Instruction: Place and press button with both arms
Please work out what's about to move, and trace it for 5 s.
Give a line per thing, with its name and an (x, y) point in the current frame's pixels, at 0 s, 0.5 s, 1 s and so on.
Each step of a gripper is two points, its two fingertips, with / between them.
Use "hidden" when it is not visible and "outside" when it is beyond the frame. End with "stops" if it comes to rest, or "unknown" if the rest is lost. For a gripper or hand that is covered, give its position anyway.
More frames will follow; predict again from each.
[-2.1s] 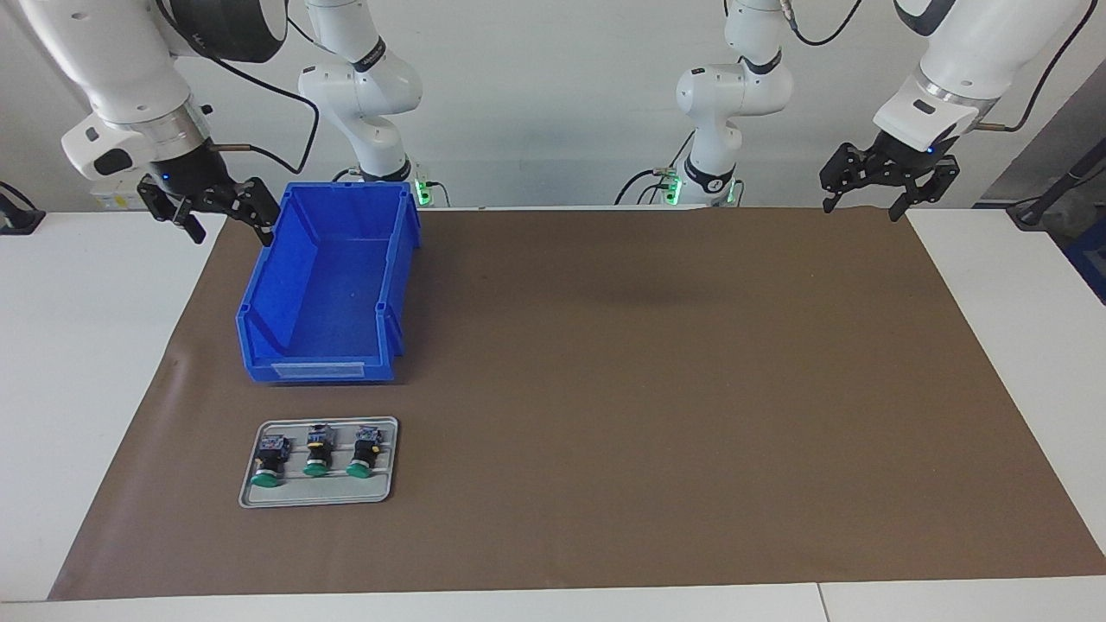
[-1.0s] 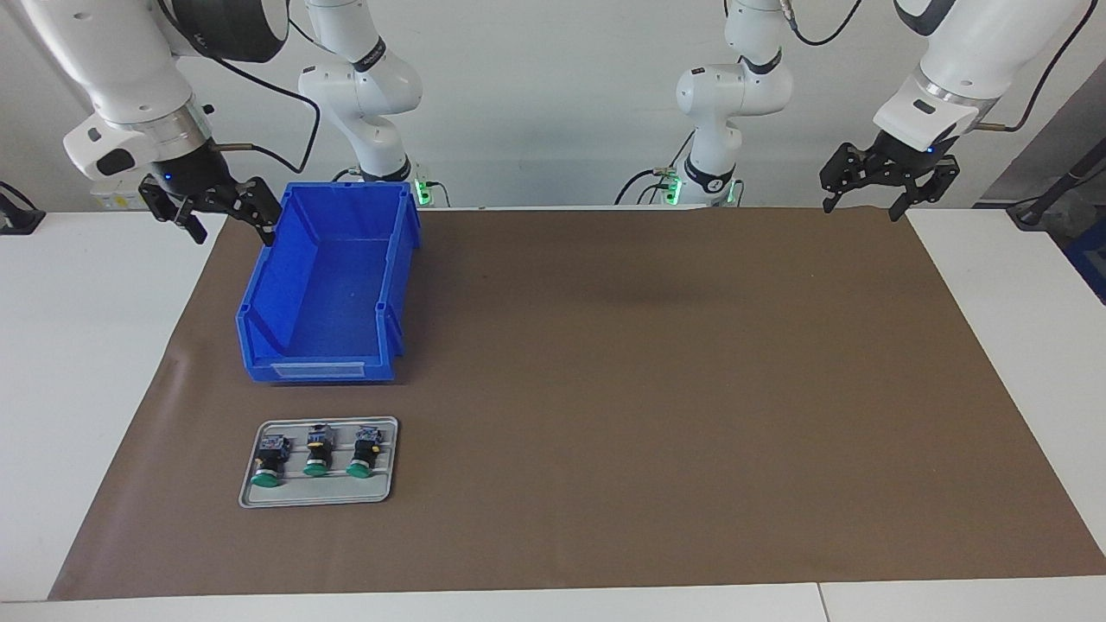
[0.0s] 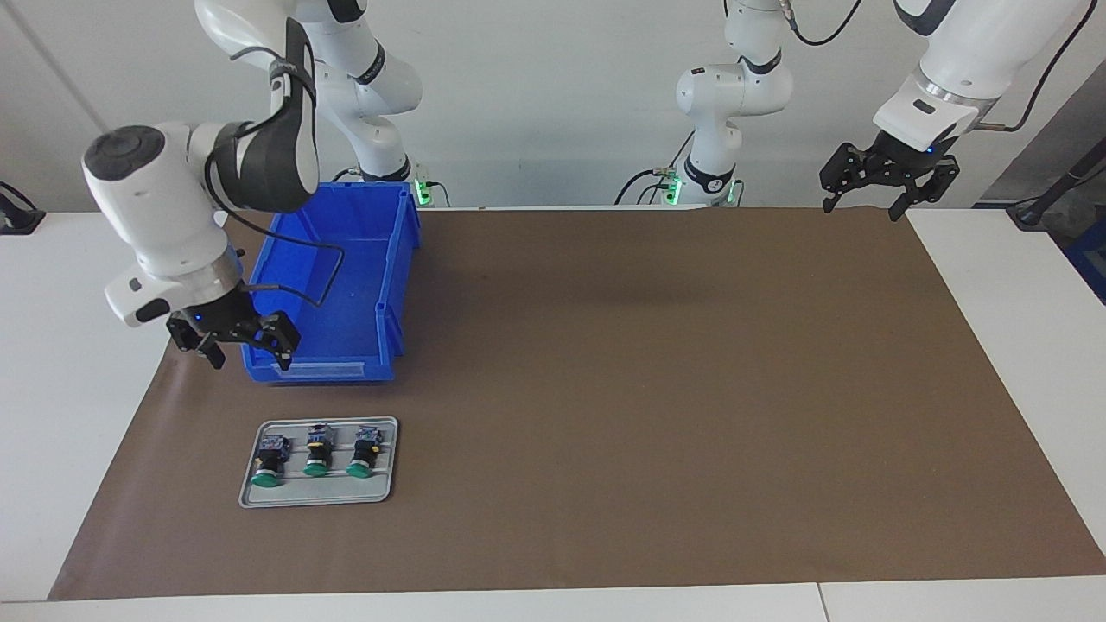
green-capped push button: (318, 451) (318, 451) (318, 451) (318, 451) (318, 451) (301, 449) (395, 417) (490, 384) (545, 363) (568, 351) (578, 344)
robot's right gripper: (221, 361)/(283, 362) (269, 435)/(326, 434) (289, 449)/(342, 446) (293, 445)/(343, 443) (311, 447)/(329, 446) (298, 431)/(316, 436) (383, 408)/(395, 420) (504, 376)/(510, 391) (580, 356)/(583, 369) (583, 346)/(586, 358) (580, 340)/(583, 353)

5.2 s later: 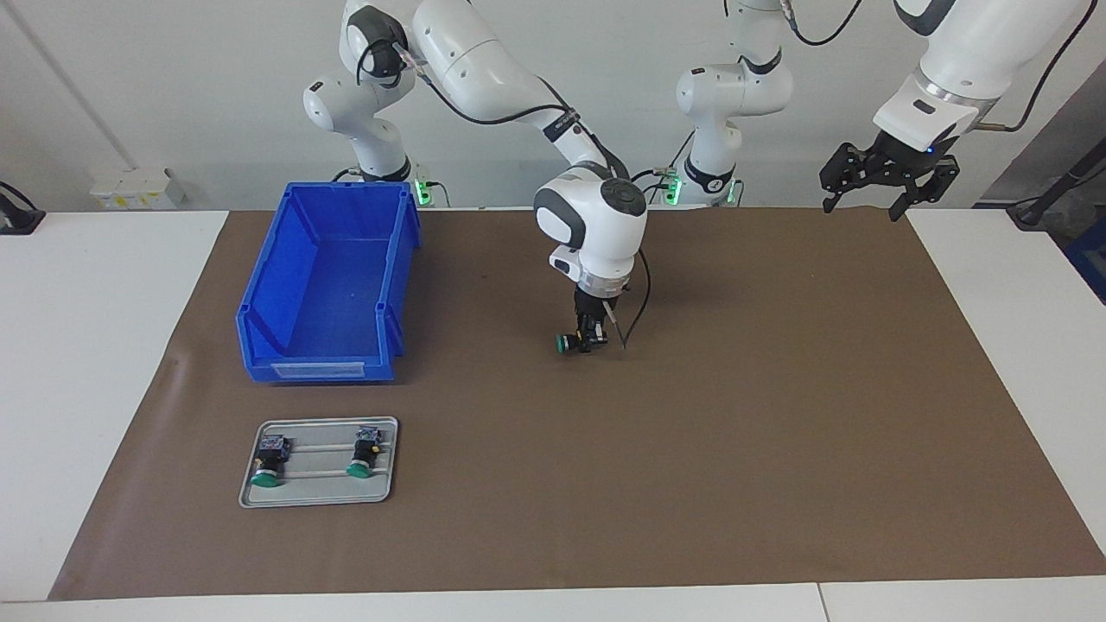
robot's left gripper: (832, 207)/(894, 213) (832, 207)/(894, 213) (830, 206)/(893, 216) (813, 227)/(874, 246) (761, 230)/(807, 264) (702, 249)/(732, 287) (645, 279)/(664, 317) (606, 290)/(625, 326) (574, 300)/(592, 336) (554, 322)/(569, 356) (547, 325)/(561, 358)
robot's right gripper: (581, 339)/(584, 352) (587, 338)/(590, 350) (582, 321)/(594, 354) (497, 317)/(520, 352) (349, 329)/(389, 357) (223, 286)/(285, 295) (188, 228)/(251, 236) (202, 232)/(263, 240) (216, 231)/(277, 238) stops

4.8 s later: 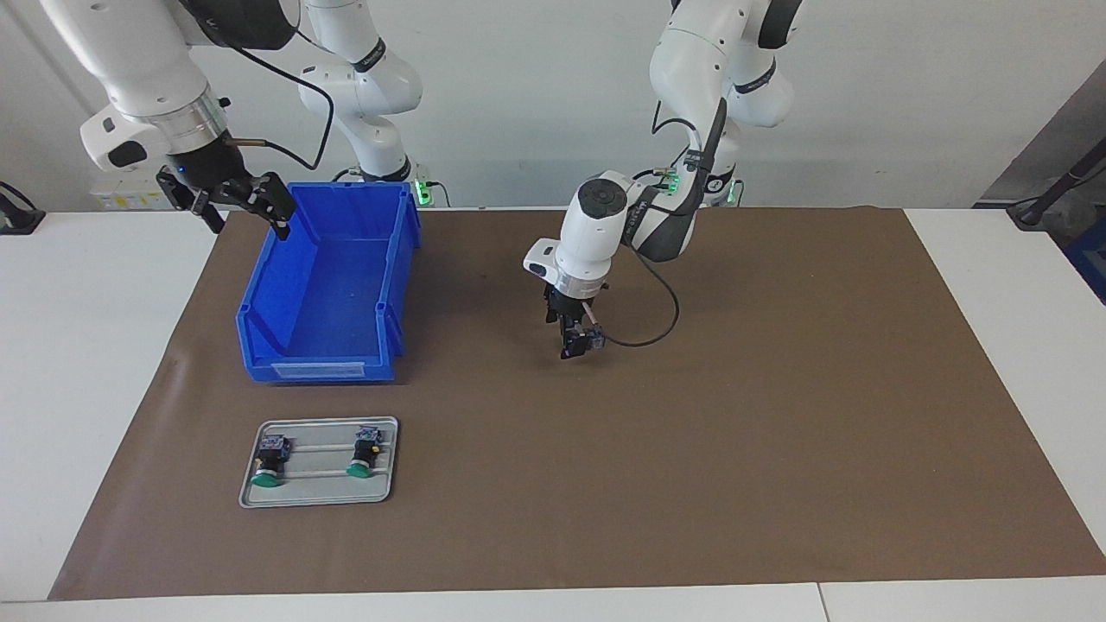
green-capped push button: (582, 340) (582, 340) (582, 340) (582, 340) (582, 340) (586, 341) (611, 345) (619, 353) (633, 353) (633, 341) (634, 330)
robot's left gripper: (548, 325)/(562, 358) (550, 327)/(563, 360) (553, 327)/(566, 360) (555, 330)/(567, 358) (558, 333)/(568, 355) (563, 340)/(571, 356) (588, 344)/(599, 360) (608, 352)/(618, 370) (617, 346)/(629, 364) (632, 336)/(644, 353) (622, 318)/(633, 336)

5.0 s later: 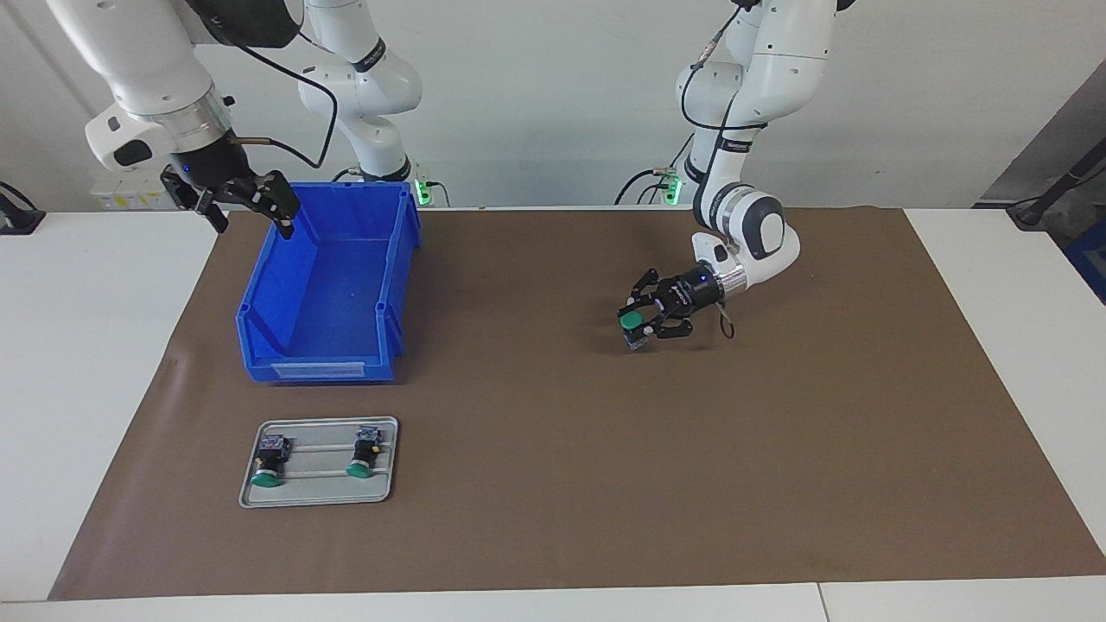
robot's left gripper: (622, 318)/(633, 335) (623, 313)/(633, 329) (625, 313)/(635, 330) (626, 311)/(639, 332) (642, 309)/(656, 335) (673, 308)/(685, 336) (718, 302)/(732, 331) (743, 273)/(773, 315) (738, 268)/(782, 290) (766, 266)/(821, 274) (709, 271)/(719, 273)

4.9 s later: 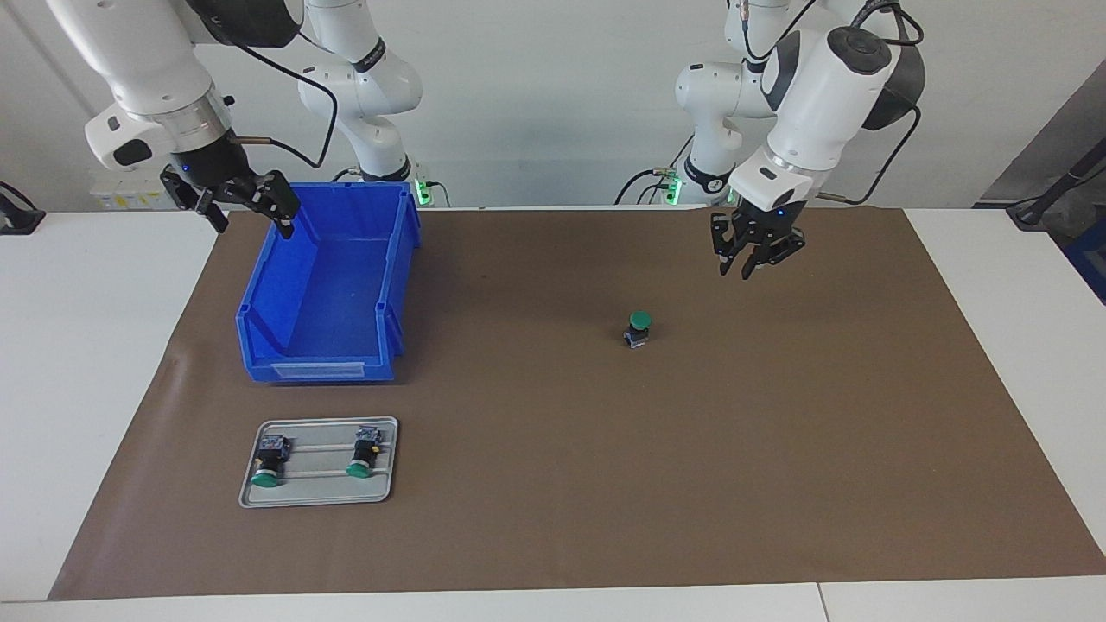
robot's left gripper: (724, 271)/(745, 275) (670, 285)/(670, 285) (654, 310)/(655, 310) (646, 320)/(647, 320) (641, 321)/(642, 322) (641, 323)/(642, 323) (641, 323)/(642, 323) (655, 312)/(657, 313) (702, 304)/(744, 310) (781, 273)/(839, 278) (828, 230)/(890, 234)
robot's right gripper: (225, 227)/(286, 233) (225, 227)/(286, 233) (225, 227)/(286, 233) (225, 227)/(286, 233) (225, 227)/(286, 233) (225, 227)/(286, 233) (225, 227)/(286, 233) (225, 227)/(286, 233) (225, 227)/(286, 233) (238, 234)/(301, 237) (364, 258)/(424, 259)

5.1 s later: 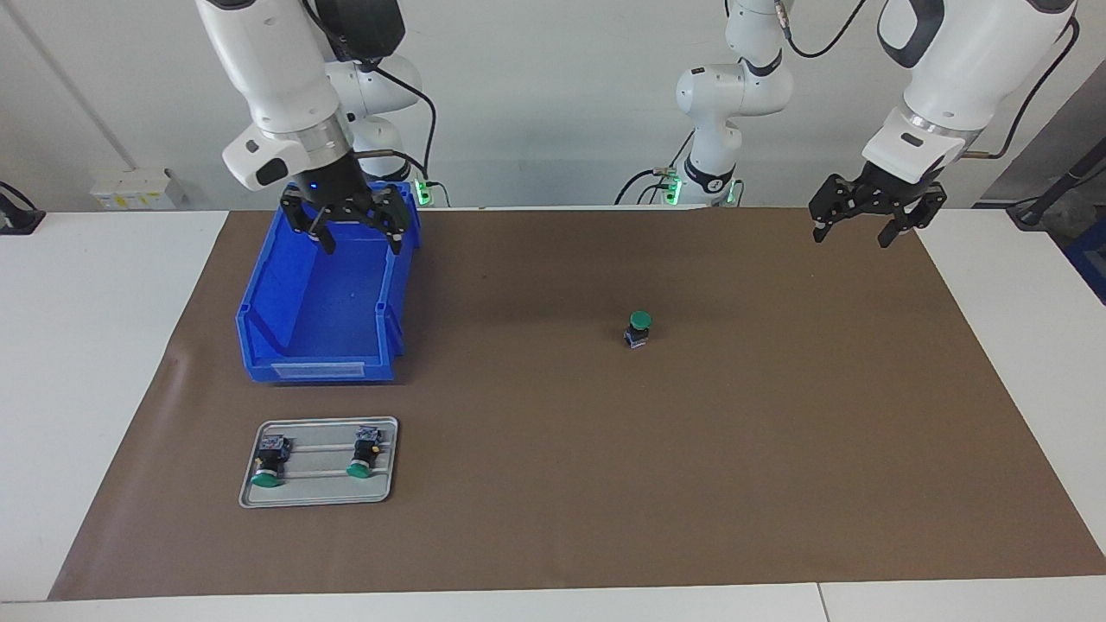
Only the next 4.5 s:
green-capped push button: (638, 330) (638, 330) (638, 330) (638, 330) (638, 330) (638, 330) (639, 329) (641, 327) (542, 317) (400, 303)
robot's right gripper: (390, 266)/(450, 268) (555, 302)/(610, 301) (615, 307)/(666, 303) (621, 327)/(669, 323) (615, 329)/(659, 324) (617, 331)/(657, 325) (625, 333)/(647, 329) (630, 330)/(650, 327) (577, 310)/(601, 309) (399, 298)/(425, 298)

